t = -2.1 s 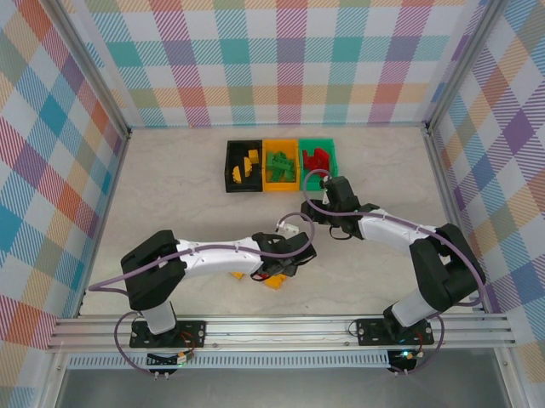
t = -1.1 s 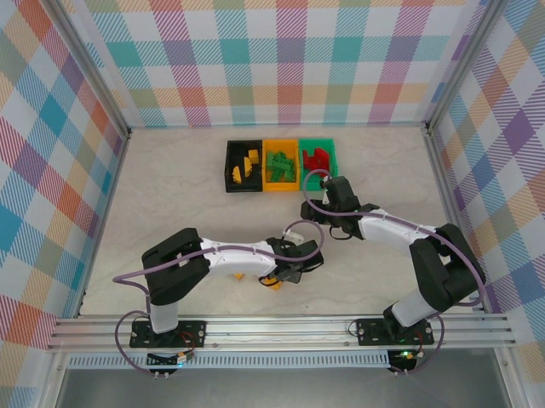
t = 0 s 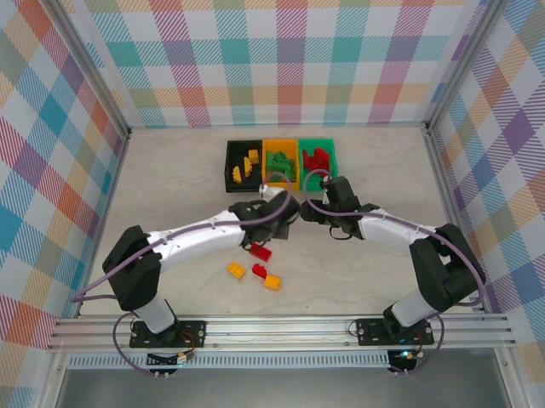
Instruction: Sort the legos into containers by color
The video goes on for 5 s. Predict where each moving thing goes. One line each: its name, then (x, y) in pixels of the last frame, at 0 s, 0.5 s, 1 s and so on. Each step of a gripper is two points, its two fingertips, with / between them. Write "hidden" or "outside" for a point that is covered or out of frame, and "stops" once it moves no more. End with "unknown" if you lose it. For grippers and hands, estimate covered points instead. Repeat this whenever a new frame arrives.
small curved red lego: (259, 270) (259, 270) (259, 270) (259, 270) (259, 270) (255, 274) (247, 283) (237, 293) (221, 316) (214, 327) (214, 327)
robot's left gripper: (269, 222)/(279, 223) (245, 171)/(254, 171) (236, 164)/(244, 163) (230, 173)/(252, 170) (267, 223)/(289, 229) (275, 253)/(297, 262) (258, 268)/(280, 273) (263, 275)/(283, 279) (262, 279)/(276, 283) (263, 269)/(273, 271) (241, 222)/(253, 221)

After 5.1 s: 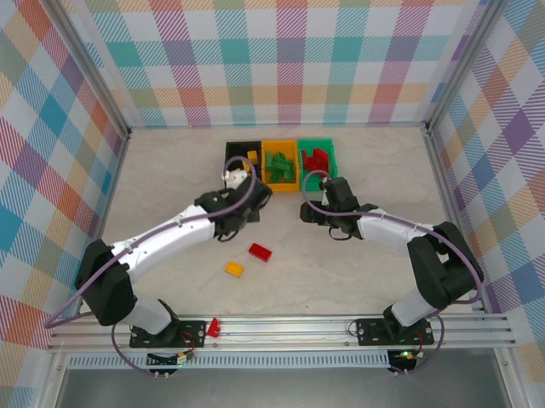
small curved red lego: (214, 327) (214, 327) (214, 327) (214, 327) (214, 327) (214, 327) (214, 328) (223, 322) (243, 293) hidden hidden
robot's left gripper: (235, 206)/(247, 205) (234, 166)/(246, 165) (231, 159)/(249, 157) (225, 191)/(250, 188) (203, 275)/(229, 279) (201, 310)/(221, 317) (207, 324)/(226, 331) (213, 333)/(220, 335) (245, 291)/(253, 293) (264, 222)/(272, 222) (311, 169)/(318, 169)
robot's right gripper: (304, 212)/(319, 213) (304, 210)/(320, 212) (305, 210)/(320, 212) (305, 210)/(320, 212) (304, 211)/(319, 212) (304, 211)/(319, 212) (304, 211)/(319, 212) (304, 211)/(319, 212) (304, 211)/(319, 212) (315, 211)/(331, 214) (326, 207)/(342, 212)

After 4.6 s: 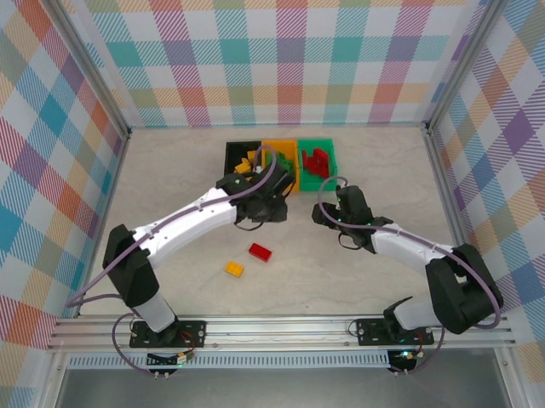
rectangular red lego brick: (260, 252) (260, 252) (260, 252) (260, 252) (260, 252) hidden hidden hidden hidden (308, 172) (308, 171)
robot's left gripper: (270, 212)/(278, 212) (315, 163)/(322, 163) (302, 154)/(320, 153) (280, 180)/(301, 180) (245, 238)/(269, 243) (239, 243)/(267, 254) (245, 246)/(271, 257) (261, 249)/(268, 252) (291, 197)/(298, 199) (299, 162)/(322, 163) (266, 189)/(293, 192)

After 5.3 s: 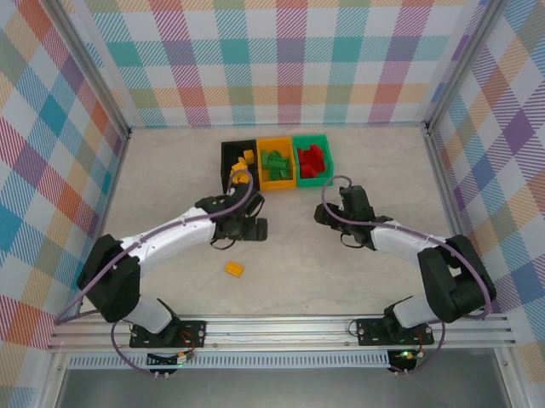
rectangular yellow lego brick: (234, 269) (234, 269) hidden hidden hidden (250, 206) hidden (250, 206) hidden hidden hidden
robot's left gripper: (232, 231)/(260, 232) (220, 264)/(248, 261) (222, 273)/(247, 270) (228, 271)/(245, 270) (235, 252)/(251, 252) (238, 188)/(256, 186) (237, 211)/(261, 210) (243, 212)/(263, 212) (246, 209)/(257, 209) (246, 190)/(259, 189) (240, 157)/(252, 156)

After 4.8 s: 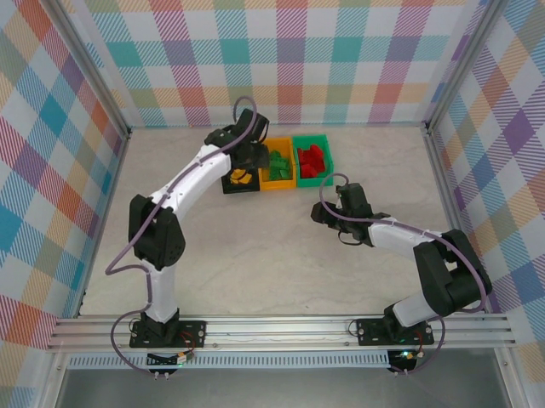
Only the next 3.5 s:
robot's left gripper: (247, 160)/(260, 159) (233, 161)/(250, 159) (215, 177)/(239, 173) (177, 199)/(208, 189) (155, 216)/(186, 206) (165, 208)/(195, 203) (172, 193)/(201, 191) (176, 203)/(204, 202)
robot's right gripper: (315, 212)/(330, 217) (315, 212)/(330, 217) (315, 212)/(330, 217) (325, 205)/(342, 209) (358, 191)/(389, 195) (365, 197)/(395, 199) (359, 195)/(387, 194) (359, 195)/(386, 194)

